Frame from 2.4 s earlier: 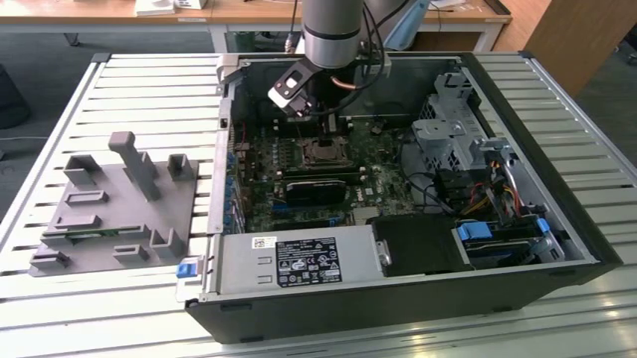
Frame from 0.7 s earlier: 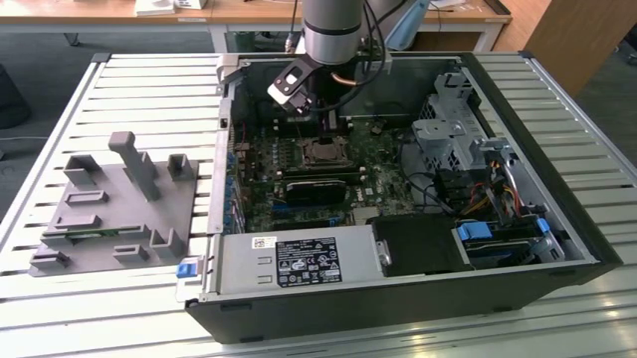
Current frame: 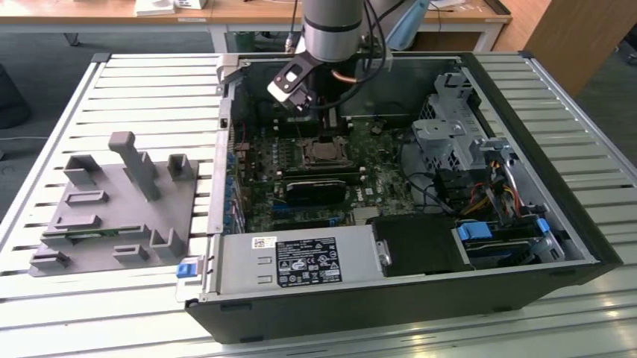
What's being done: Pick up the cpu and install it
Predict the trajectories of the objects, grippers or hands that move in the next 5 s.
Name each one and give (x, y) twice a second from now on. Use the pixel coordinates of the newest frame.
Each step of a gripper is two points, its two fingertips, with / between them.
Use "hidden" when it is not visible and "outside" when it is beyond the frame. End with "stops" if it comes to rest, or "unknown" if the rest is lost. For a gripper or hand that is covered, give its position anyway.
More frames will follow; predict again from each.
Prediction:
gripper: (326, 146)/(326, 146) (326, 145)/(326, 145) (326, 144)/(326, 144) (326, 144)/(326, 143) (326, 143)/(326, 143) (326, 142)/(326, 142) (326, 141)/(326, 141) (326, 137)/(326, 137) (327, 132)/(327, 132) (327, 127)/(327, 127) (328, 122)/(328, 122)

